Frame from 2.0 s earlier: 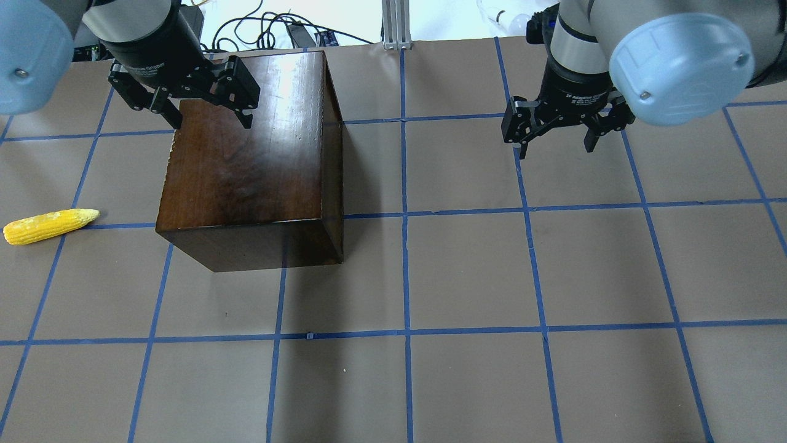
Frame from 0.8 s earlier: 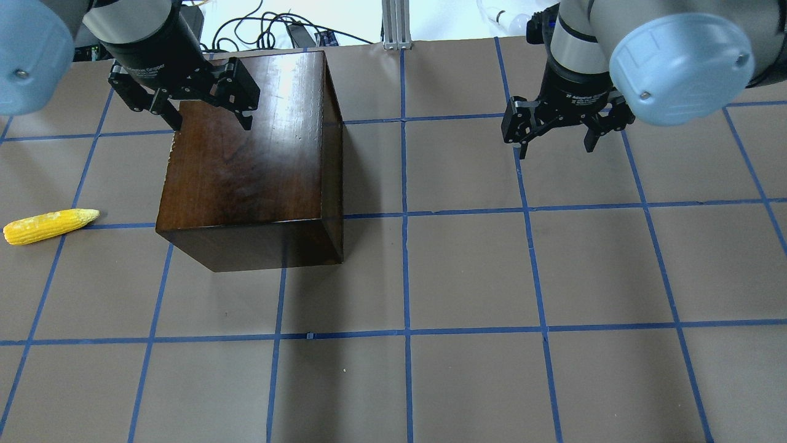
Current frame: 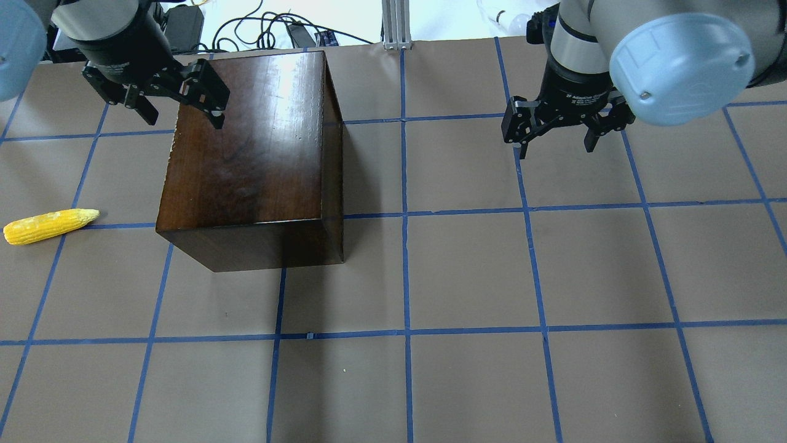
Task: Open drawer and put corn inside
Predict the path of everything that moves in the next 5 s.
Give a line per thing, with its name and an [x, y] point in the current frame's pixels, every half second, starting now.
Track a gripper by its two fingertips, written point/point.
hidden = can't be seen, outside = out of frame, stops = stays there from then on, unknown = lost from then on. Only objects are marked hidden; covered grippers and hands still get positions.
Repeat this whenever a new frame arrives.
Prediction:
robot's left gripper: [158, 121]/[219, 124] [85, 128]/[140, 125] [71, 148]/[118, 141] [89, 164]/[129, 153] [109, 164]/[144, 150] [118, 160]/[152, 146] [128, 162]/[159, 147] [134, 164]/[164, 148] [138, 165]/[169, 149] [145, 165]/[176, 150] [150, 165]/[180, 151]

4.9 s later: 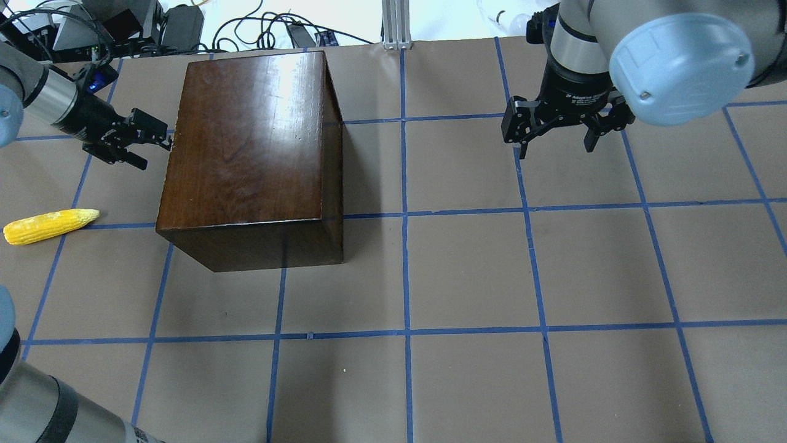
wooden drawer with pale interior: hidden hidden hidden hidden hidden hidden [177, 162] [170, 164] [161, 165] [153, 167] [150, 167]
robot's left gripper: [149, 165]/[179, 151] [154, 169]/[184, 155] [155, 171]/[185, 157] [152, 171]/[182, 157] [136, 173]/[169, 162] [132, 175]/[166, 163] [127, 174]/[161, 164] [118, 176]/[153, 166] [102, 181]/[138, 170] [92, 182]/[129, 172] [87, 181]/[124, 171]

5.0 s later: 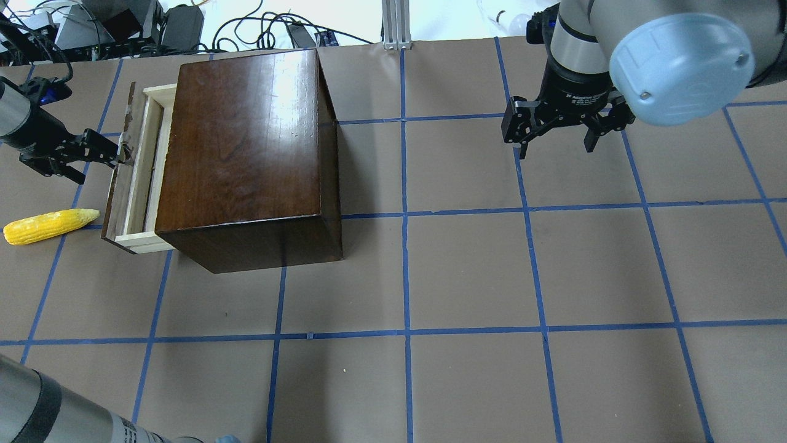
robot's left gripper: [86, 181]/[124, 171] [83, 182]/[120, 172] [80, 181]/[118, 171] [80, 181]/[118, 171] [76, 183]/[115, 174] [74, 183]/[113, 174] [64, 176]/[105, 167] [43, 179]/[84, 182] [33, 187]/[62, 206] [22, 204]/[33, 232] [26, 204]/[27, 237]

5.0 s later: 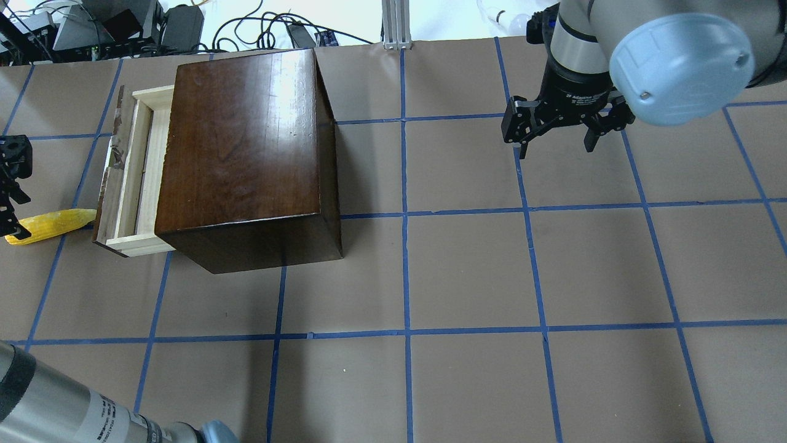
yellow corn cob: [48, 226] [48, 226] [48, 226] [48, 226] [51, 222] [53, 214] [42, 180] [26, 138] [43, 112] [72, 115] [103, 130]
robot's left gripper: [26, 205]/[27, 237] [45, 203]/[42, 238] [51, 210]/[48, 244] [49, 215]/[46, 249] [55, 221]/[54, 237] [55, 214]/[54, 230] [45, 188]/[47, 200] [13, 148]/[18, 158] [37, 120]/[47, 129] [71, 132]/[85, 134] [108, 145]/[124, 143]

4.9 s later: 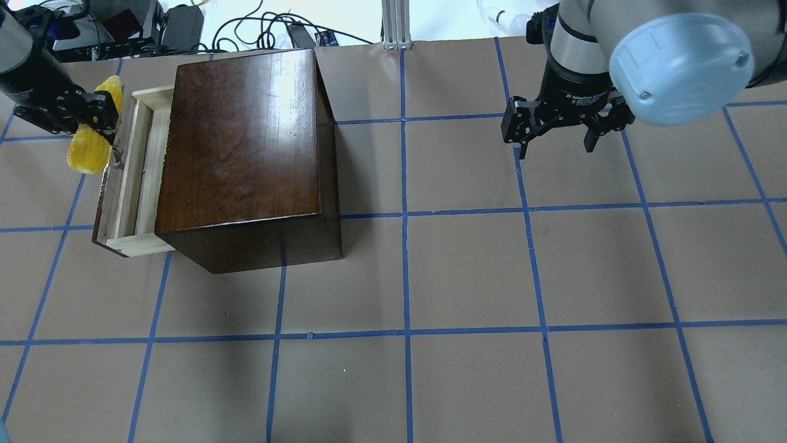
yellow corn cob: [96, 128] [122, 138] [130, 147] [128, 155] [138, 170] [144, 180] stops
robot's left gripper: [98, 143]/[113, 142] [124, 152]/[140, 150] [133, 160]/[148, 158] [131, 168]/[145, 167] [120, 167]/[148, 163] [105, 158]/[147, 152] [98, 144]/[146, 139] [119, 130]/[176, 130] [156, 130]/[217, 132] [173, 133]/[236, 138] [171, 137]/[235, 141]

